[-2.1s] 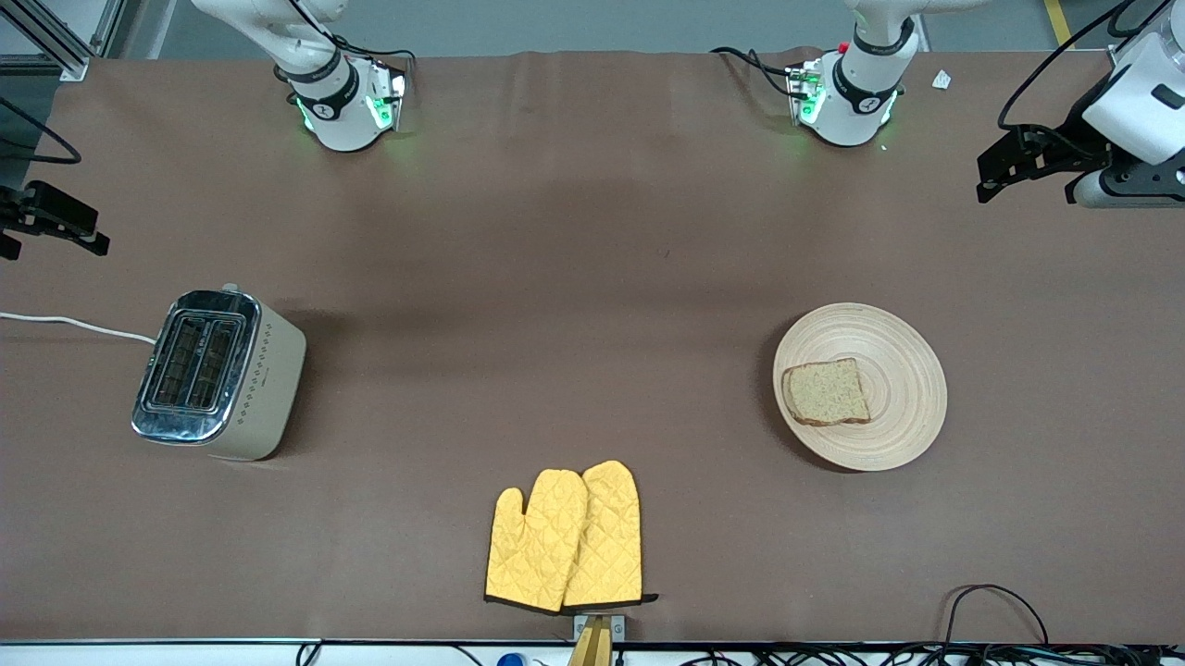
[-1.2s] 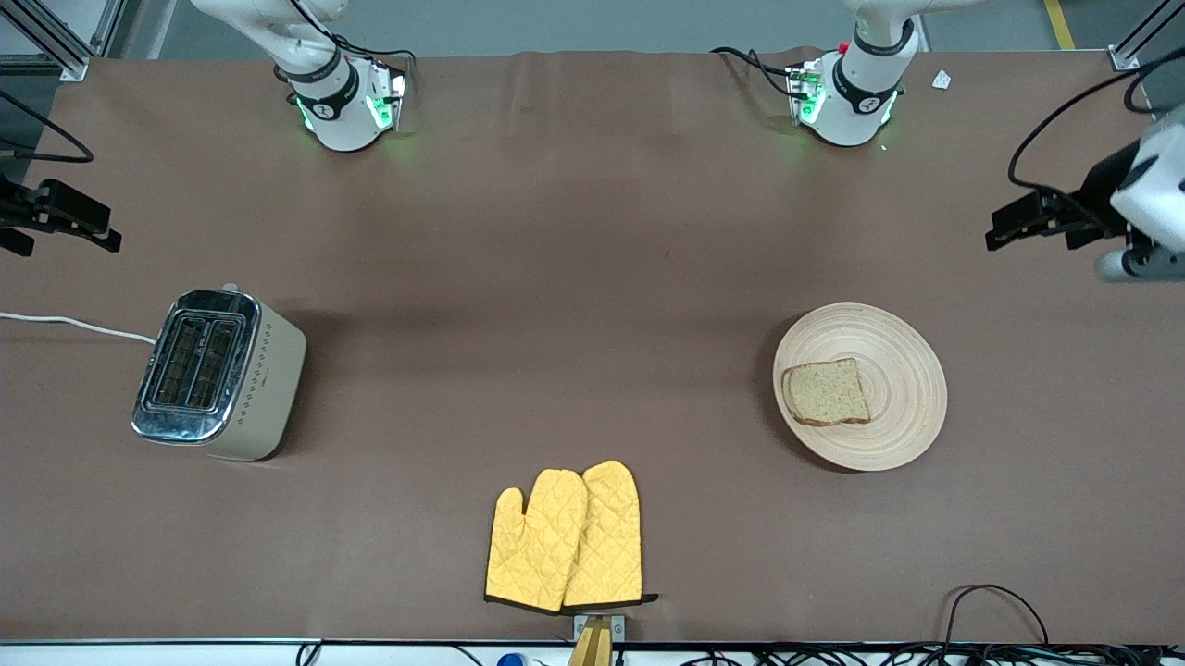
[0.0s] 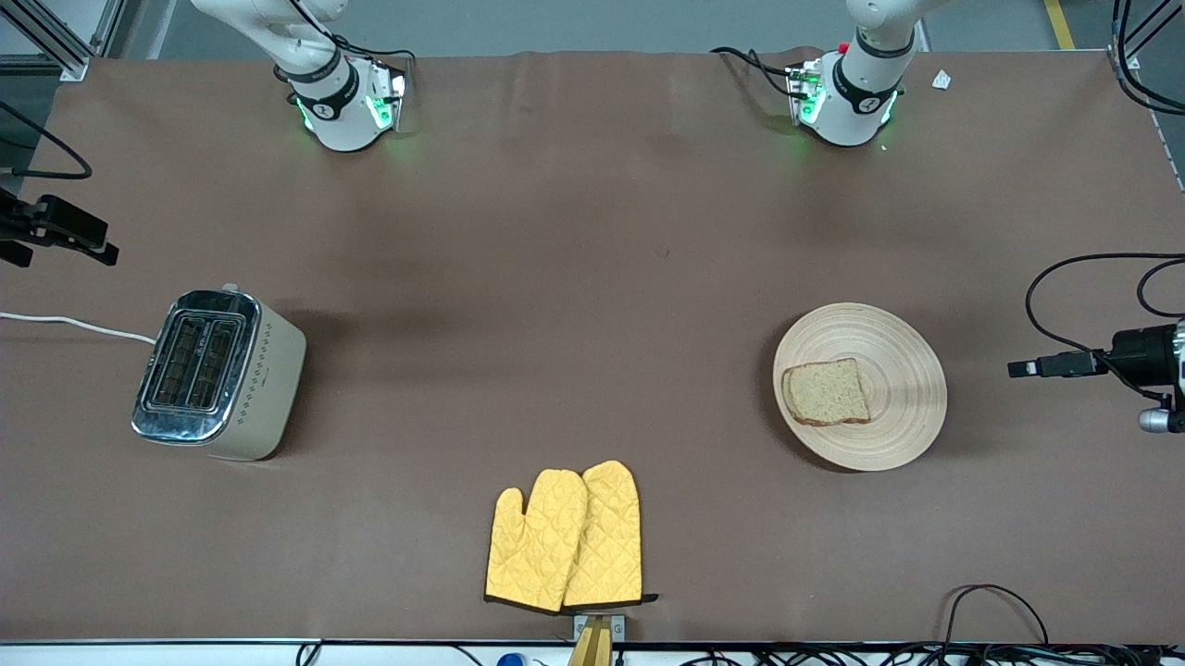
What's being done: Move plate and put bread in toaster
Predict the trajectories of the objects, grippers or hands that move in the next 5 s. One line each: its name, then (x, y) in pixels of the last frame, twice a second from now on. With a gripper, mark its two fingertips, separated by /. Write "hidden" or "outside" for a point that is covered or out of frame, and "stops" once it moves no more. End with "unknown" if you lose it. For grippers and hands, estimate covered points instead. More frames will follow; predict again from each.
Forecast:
round wooden plate: (859, 387) (859, 387) (859, 387) (859, 387) (859, 387) (859, 387) (856, 386) (853, 385) (804, 379) (743, 371) (676, 368)
slice of bread: (826, 392) (826, 392) (826, 392) (826, 392) (826, 392) (825, 392) (821, 391) (817, 389) (766, 381) (704, 372) (635, 371)
robot's left gripper: (1012, 371)/(1036, 368) (994, 379)/(1014, 386) (974, 384)/(991, 396) (950, 383)/(962, 393) (938, 383)/(947, 392) (931, 385)/(938, 392) (930, 386)/(933, 390) (931, 389)/(932, 390) (883, 391)/(884, 393) (827, 389)/(828, 390) (756, 387)/(758, 389)
robot's right gripper: (33, 260)/(113, 258) (26, 258)/(105, 258) (32, 247)/(111, 245) (46, 234)/(125, 231) (38, 235)/(122, 232) (23, 239)/(108, 238) stops

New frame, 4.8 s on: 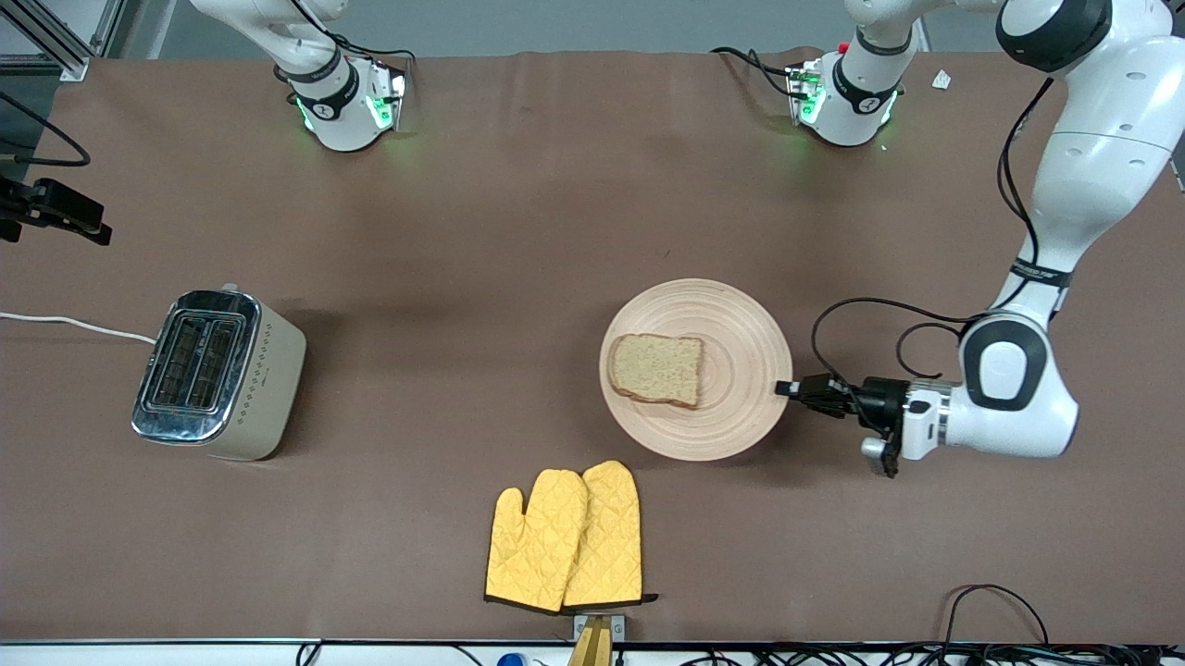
round wooden plate: (696, 368) (630, 368) (580, 356) (562, 347) stops
slice of bread: (655, 370) (591, 371) (545, 360) (528, 352) stops
robot's left gripper: (779, 387)/(780, 389) (708, 381)/(709, 383) (657, 364)/(659, 366) (633, 352)/(635, 353) (630, 349)/(635, 354) (652, 373)/(667, 383) (710, 396)/(733, 400) (790, 385)/(834, 388) (879, 342)/(945, 349) (960, 306)/(1040, 309) (976, 238)/(1061, 237)
robot's right gripper: (22, 234)/(105, 238) (19, 234)/(104, 237) (18, 234)/(102, 236) (36, 233)/(130, 230) (196, 304)/(272, 299) (300, 363)/(354, 362) (412, 356)/(462, 348) (447, 359)/(490, 357) (463, 352)/(494, 354) (477, 346)/(505, 348) (480, 348)/(506, 351)

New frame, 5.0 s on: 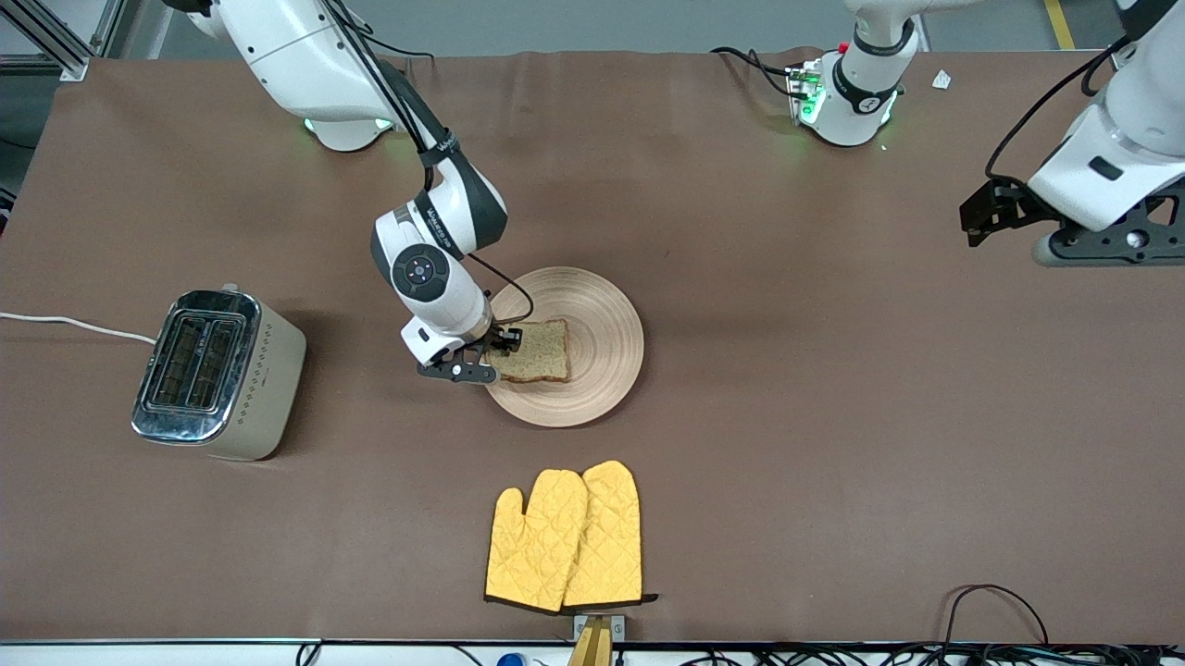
slice of bread: (528, 352) (522, 351) (517, 350) (489, 345) (385, 326) (260, 317) (172, 330) (170, 345) (170, 355) (178, 363) (196, 369)
robot's left gripper: (975, 239)/(1061, 238) (1008, 231)/(1087, 227) (1011, 236)/(1090, 231) (1009, 244)/(1088, 240) (1008, 244)/(1087, 240) (1002, 242)/(1082, 239) stops
robot's right gripper: (480, 348)/(506, 351) (491, 350)/(500, 351) (495, 350)/(497, 351) (466, 332)/(467, 333) (349, 296)/(351, 297) (225, 283)/(228, 284) (156, 302)/(158, 303) (153, 317)/(155, 318) (148, 329)/(150, 330) (155, 340)/(157, 340) (147, 338)/(171, 348)

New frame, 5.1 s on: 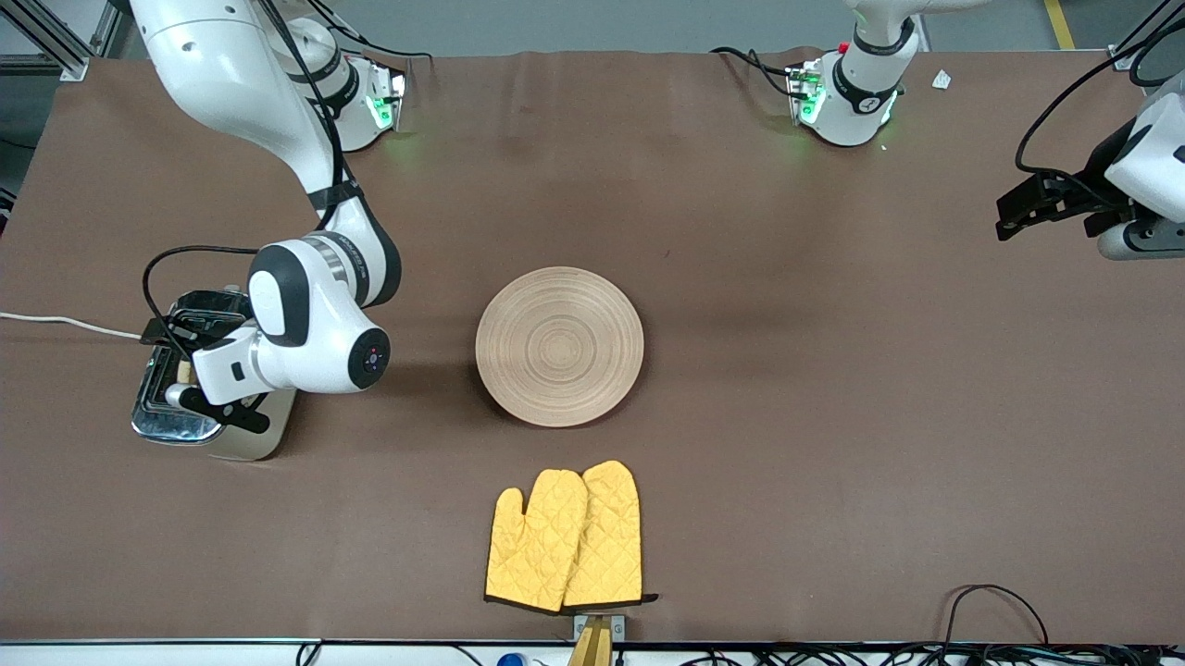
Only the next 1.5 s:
robot's right gripper: (143, 336)/(179, 352) (169, 333)/(232, 360) (155, 297)/(224, 332) (65, 251)/(141, 277)

